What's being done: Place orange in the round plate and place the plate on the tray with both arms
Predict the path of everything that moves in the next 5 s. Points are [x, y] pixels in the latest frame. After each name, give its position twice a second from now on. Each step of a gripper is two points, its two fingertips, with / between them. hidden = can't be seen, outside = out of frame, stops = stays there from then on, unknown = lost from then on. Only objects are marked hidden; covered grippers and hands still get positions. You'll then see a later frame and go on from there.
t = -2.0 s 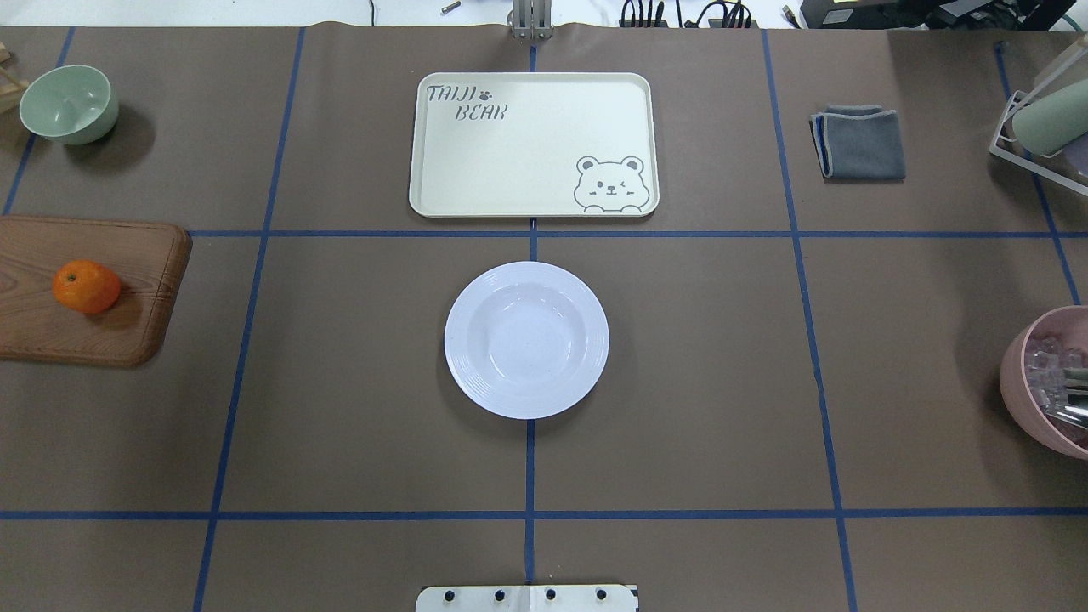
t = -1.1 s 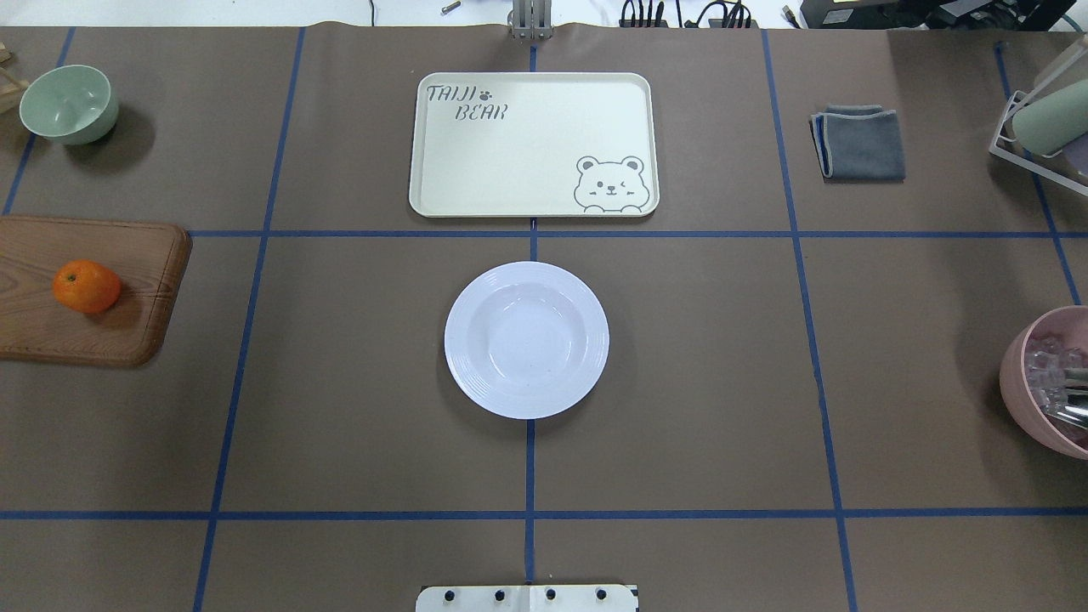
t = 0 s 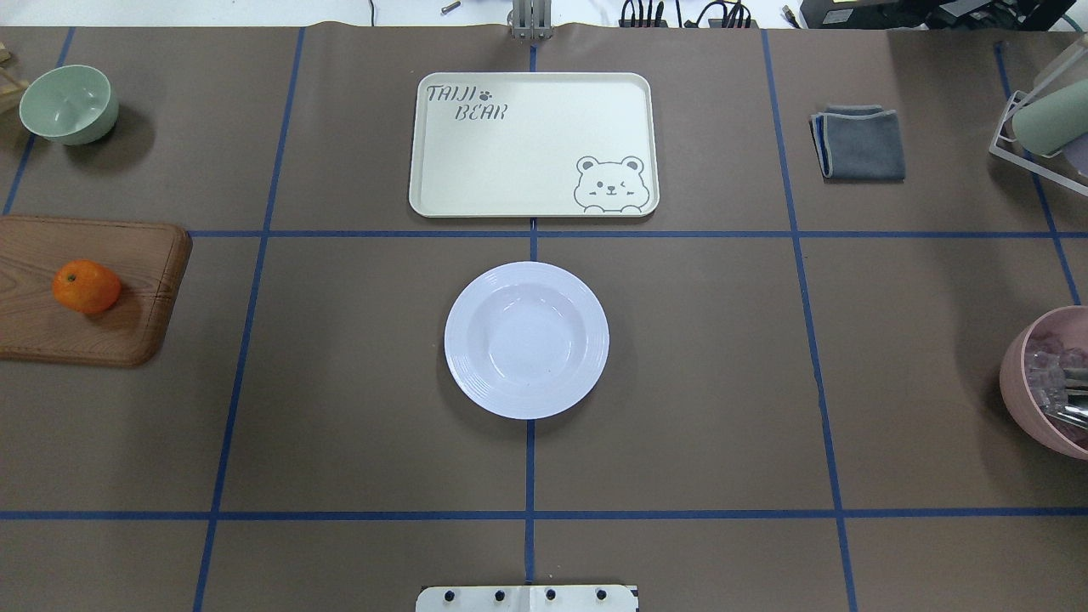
orange: [87, 286] [87, 286] [87, 286] [87, 286] [87, 286] [87, 286] [89, 289] [152, 260] [311, 260] [477, 298] [508, 327]
robot's left gripper: outside [6, 211]/[73, 213] [34, 242]/[99, 245] [34, 252]/[98, 256] [40, 265]/[103, 268] [52, 276]/[113, 280] [62, 291]/[117, 295] [102, 271]/[156, 271] [286, 269]/[343, 258] [453, 305]/[505, 289] [484, 341]/[532, 327]

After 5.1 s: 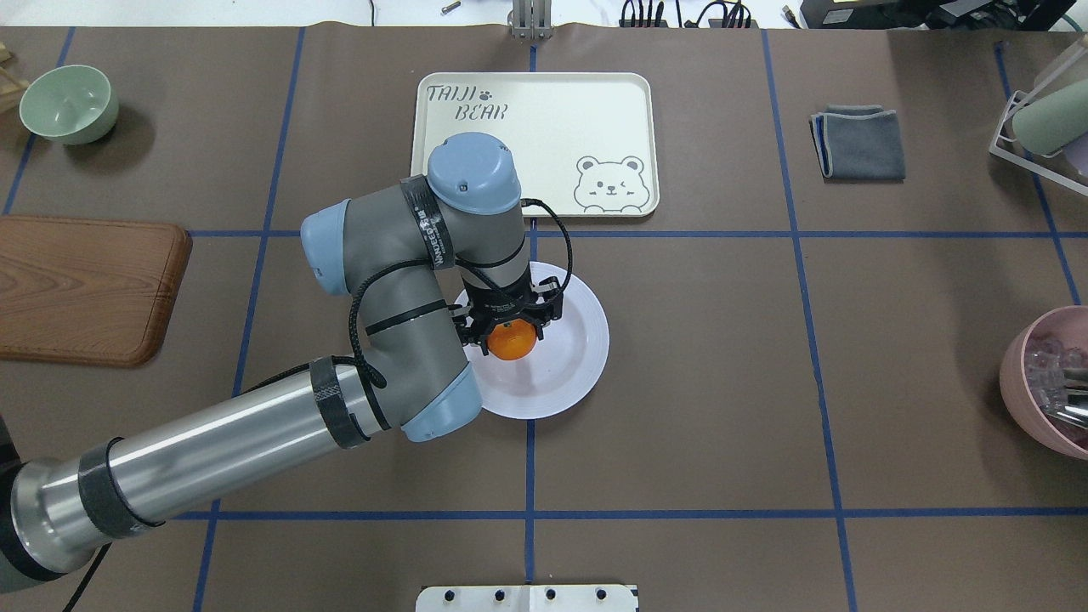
robot's left gripper: [485, 345]/[532, 332] [488, 349]/[535, 337] [490, 348]/[537, 336] [488, 328]/[549, 312] [374, 250]/[440, 241] [214, 180]/[283, 176] [189, 172]/[259, 167] stops
robot's right gripper: outside outside outside outside [918, 188]/[977, 202] [699, 225]/[749, 249] [619, 277]/[655, 308] [592, 305]/[626, 335] [574, 318]/[608, 348] [558, 327]/[593, 356] [546, 324]/[581, 353]

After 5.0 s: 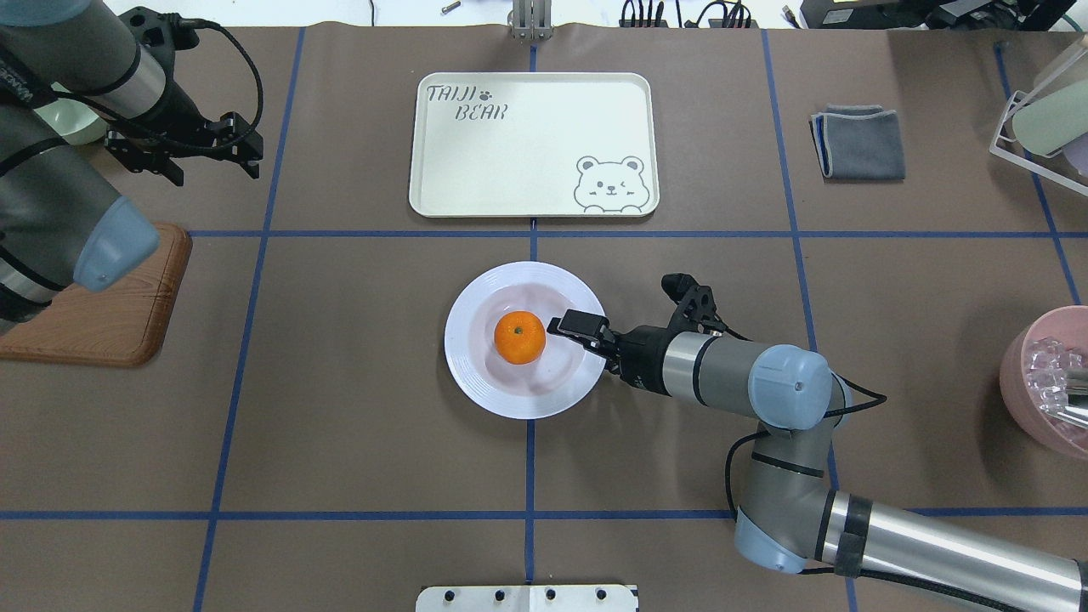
orange: [520, 337] [493, 326] [484, 269] [482, 206] [498, 164] [514, 122] stops
white round plate: [527, 340] [500, 328] [494, 279] [493, 225] [507, 181] [520, 137] stops
robot's left gripper: [183, 176]/[252, 170] [182, 175]/[252, 170] [181, 175]/[251, 169] [181, 175]/[251, 169] [181, 176]/[250, 170] [180, 176]/[250, 170] [178, 173]/[248, 167] [114, 143]/[188, 143] outside outside outside
robot's right gripper: [546, 324]/[581, 353] [534, 317]/[561, 343] [528, 293]/[531, 297] [556, 193]/[558, 198] [557, 136]/[560, 141] [555, 146]/[559, 152] [605, 162]/[644, 186] [798, 166]/[860, 176] [1052, 211]/outside outside outside

